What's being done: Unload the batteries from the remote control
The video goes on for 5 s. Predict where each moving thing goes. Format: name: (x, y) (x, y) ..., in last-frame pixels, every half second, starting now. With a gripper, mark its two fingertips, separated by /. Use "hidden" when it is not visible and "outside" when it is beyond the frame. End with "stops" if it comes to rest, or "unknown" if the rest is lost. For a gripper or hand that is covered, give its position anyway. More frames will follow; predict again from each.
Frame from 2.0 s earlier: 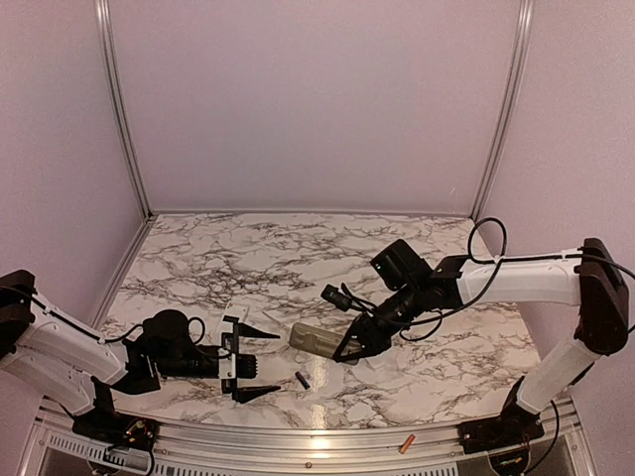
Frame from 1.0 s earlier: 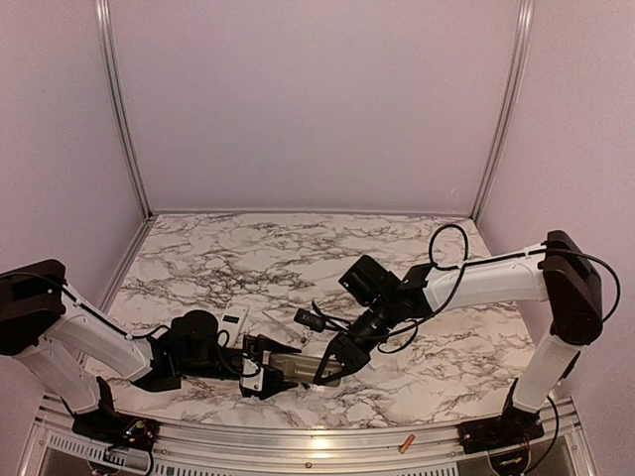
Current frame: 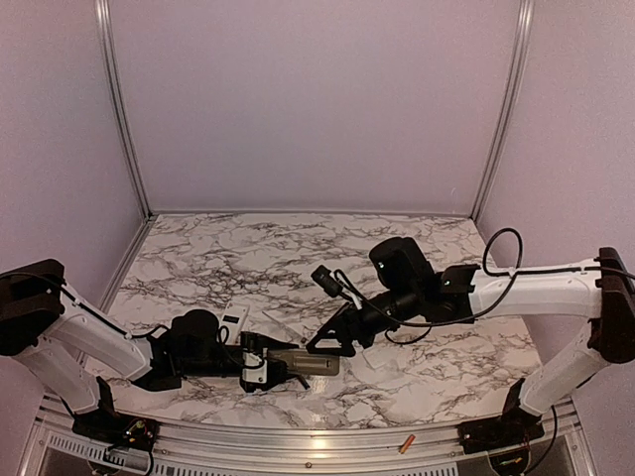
grey remote control: (303, 362) (303, 353) (302, 347) (302, 346) (302, 347) (302, 346) (300, 346) (300, 346) (299, 348) (297, 352) (276, 351)
robot's left gripper: (297, 348)/(296, 373) (294, 336)/(296, 363) (293, 333)/(296, 360) (293, 332)/(295, 359) (290, 323)/(294, 373) (295, 331)/(297, 369) (296, 332)/(299, 366) (296, 332)/(299, 359) (297, 334)/(299, 362) (297, 340)/(298, 365) (265, 346)/(270, 369)
robot's right gripper: (308, 350)/(319, 336) (314, 347)/(321, 340) (307, 348)/(314, 342) (308, 347)/(311, 345) (309, 349)/(312, 346) (308, 348)/(311, 345) (306, 347)/(309, 345) (305, 347)/(308, 345) (305, 348)/(308, 347) (305, 350)/(314, 346) (317, 337)/(333, 329)

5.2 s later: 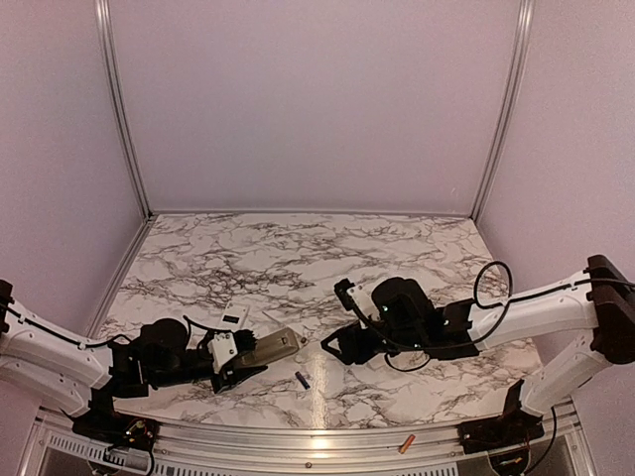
grey remote control: (266, 350) (262, 349) (260, 351) (274, 363) (298, 381) stops
small dark battery: (303, 381) hidden hidden hidden hidden hidden hidden (355, 342) stops
robot's left gripper: (257, 344)/(265, 366) (252, 343)/(261, 364) (251, 346)/(260, 367) (266, 360)/(273, 381) (294, 375)/(297, 395) (295, 366)/(299, 399) (277, 330)/(291, 373) (243, 292)/(275, 325) (226, 278)/(262, 303) (222, 277)/(259, 301) (218, 278)/(255, 301)
robot's right gripper: (322, 346)/(339, 337) (295, 378)/(308, 369) (301, 376)/(306, 372) (322, 359)/(325, 357) (349, 339)/(355, 336) (344, 340)/(361, 332) (330, 326)/(362, 308) (304, 325)/(330, 305) (288, 336)/(305, 319) (292, 336)/(300, 328) (297, 333)/(299, 331)

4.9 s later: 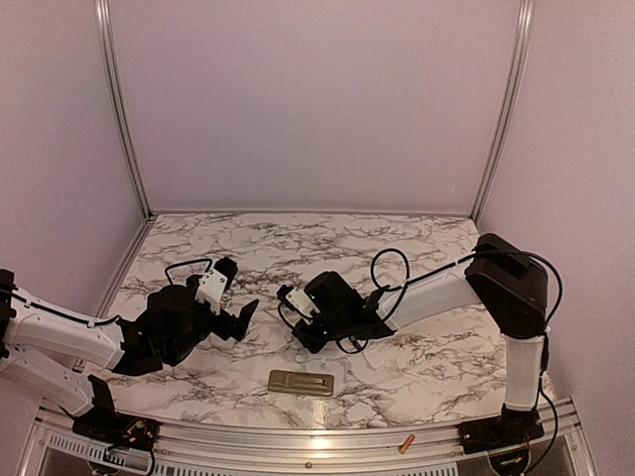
clear-handled screwdriver: (285, 327) (293, 322) (299, 324) (306, 327) (314, 340) (321, 350) (324, 354) (324, 354) (321, 351) (319, 348) (319, 346)
robot's left gripper: (219, 278)/(256, 301) (215, 276)/(252, 299) (219, 284)/(250, 314) (252, 308)/(267, 350) (297, 327)/(299, 362) (317, 338)/(315, 359) (322, 346)/(320, 357) (324, 349)/(324, 354) (324, 346)/(324, 351) stops
robot's right gripper: (296, 333)/(298, 331) (305, 328)/(308, 325) (314, 334)/(316, 331) (325, 339)/(327, 336) (327, 350)/(329, 348) (333, 359)/(335, 357) (336, 364)/(338, 361) (337, 363)/(339, 361) (334, 359)/(346, 346) (328, 351)/(342, 338) (321, 355)/(332, 347)

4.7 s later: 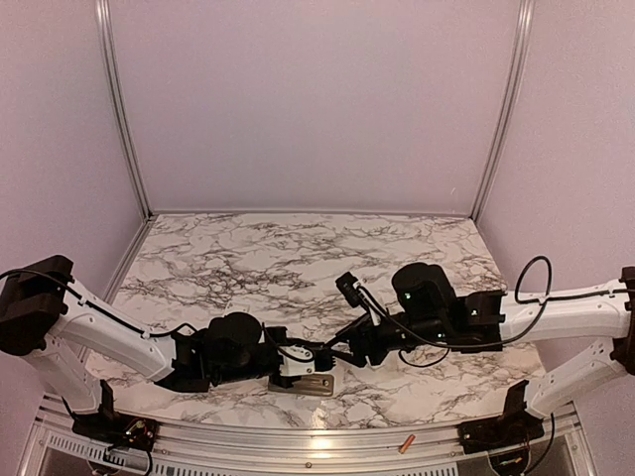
clear-handled screwdriver: (319, 346) (319, 345) (319, 344) (319, 343) (319, 340) (324, 331) (334, 332) (345, 337) (354, 342) (356, 347) (356, 351)
robot's left gripper: (322, 346)/(323, 351) (321, 343)/(322, 349) (321, 342)/(322, 347) (320, 340)/(321, 345) (320, 338)/(321, 343) (316, 330)/(322, 353) (302, 317)/(311, 364) (292, 317)/(300, 366) (277, 312)/(294, 355) (290, 351)/(293, 395) (290, 362)/(290, 400)
robot's right gripper: (324, 350)/(337, 339) (319, 351)/(328, 345) (318, 344)/(324, 340) (317, 342)/(323, 339) (317, 339)/(320, 338) (324, 331)/(327, 330) (341, 330)/(344, 328) (351, 333)/(354, 331) (357, 340)/(360, 338) (359, 345)/(362, 343) (361, 352)/(364, 350)

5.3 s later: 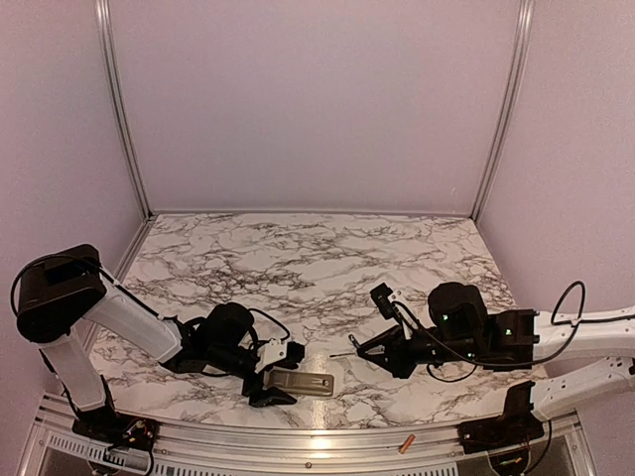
grey remote control: (301, 383) (299, 375) (298, 368) (298, 355) (296, 344) (292, 348) (291, 352) (295, 351) (298, 350) stops
clear-handled screwdriver: (356, 353) (358, 351) (360, 348) (363, 345) (364, 343) (365, 339) (362, 336) (357, 343) (353, 348) stops
robot's left gripper: (295, 367)/(294, 401) (304, 370)/(303, 393) (301, 364)/(302, 385) (297, 342)/(302, 364) (297, 332)/(302, 355) (292, 345)/(294, 369) (294, 339)/(297, 363) (300, 337)/(303, 361) (301, 340)/(304, 364) stops
robot's right gripper: (359, 352)/(361, 349) (361, 350)/(363, 348) (363, 347)/(365, 345) (366, 343)/(368, 340) (367, 340)/(370, 338) (367, 335)/(369, 333) (365, 335)/(367, 334) (360, 343)/(362, 342) (355, 347)/(357, 345) stops

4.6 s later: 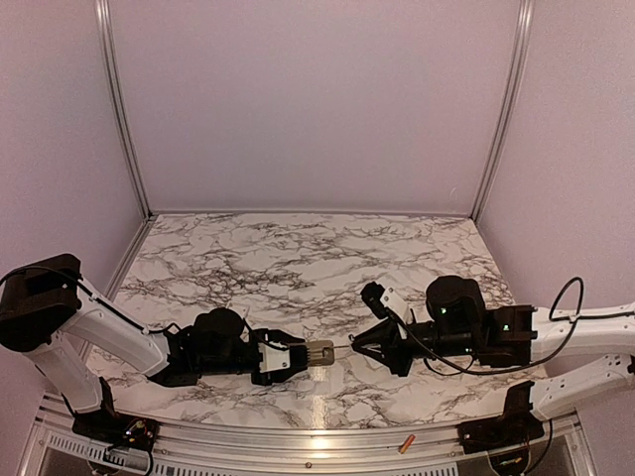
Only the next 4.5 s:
clear-handled screwdriver: (351, 346) (351, 348) (350, 352) (348, 354) (368, 346) (400, 334) (399, 342) stops
robot's right gripper: (353, 347)/(355, 343) (354, 349)/(356, 346) (353, 352)/(355, 348) (350, 355)/(352, 352) (366, 340)/(369, 337) (395, 330)/(399, 329) (393, 338)/(402, 336) (386, 338)/(399, 334) (353, 327)/(371, 320) (327, 357)/(344, 345)

